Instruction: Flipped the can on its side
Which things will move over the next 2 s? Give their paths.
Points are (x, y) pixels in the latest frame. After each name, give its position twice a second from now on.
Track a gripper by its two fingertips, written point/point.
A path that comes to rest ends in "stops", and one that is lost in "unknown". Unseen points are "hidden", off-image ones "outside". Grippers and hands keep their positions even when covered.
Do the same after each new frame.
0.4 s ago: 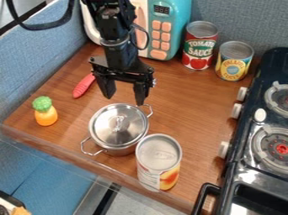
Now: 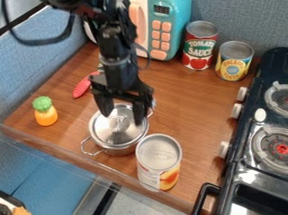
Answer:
peach can: (158, 162) (161, 164) (178, 167) (196, 165) (194, 164)
black robot gripper: (106, 116)/(139, 124) (115, 152)/(148, 168) (130, 177)/(163, 194) (134, 173)/(167, 189) (133, 156)/(167, 171)

